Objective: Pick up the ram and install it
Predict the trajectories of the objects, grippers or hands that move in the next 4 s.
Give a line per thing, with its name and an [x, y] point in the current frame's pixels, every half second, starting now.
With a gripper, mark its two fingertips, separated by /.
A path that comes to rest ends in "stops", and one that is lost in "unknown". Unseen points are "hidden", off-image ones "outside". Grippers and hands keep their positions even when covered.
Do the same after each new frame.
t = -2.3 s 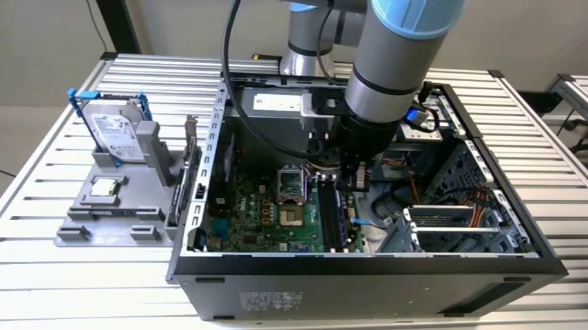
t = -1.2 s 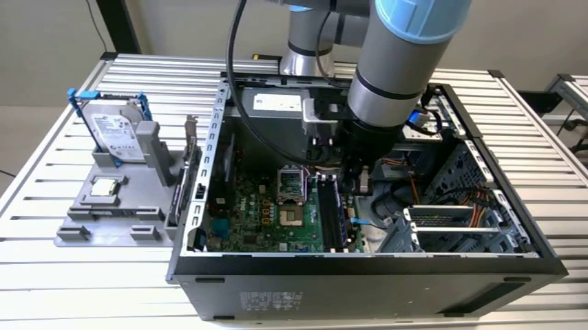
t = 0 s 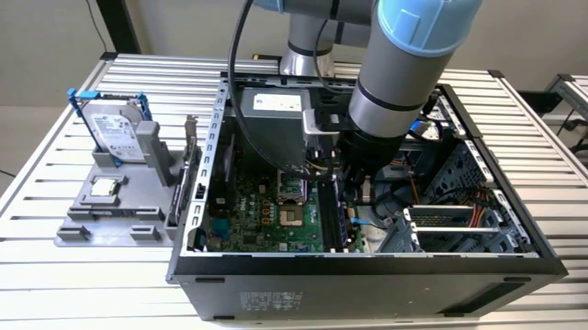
gripper: [344, 197]/[344, 197] [344, 201]/[344, 201] [343, 204]/[343, 204] [342, 207]/[342, 207] [342, 207]/[342, 207] [345, 200]/[345, 200] [348, 191]/[348, 191] [350, 183]/[350, 183] [353, 176]/[353, 176]

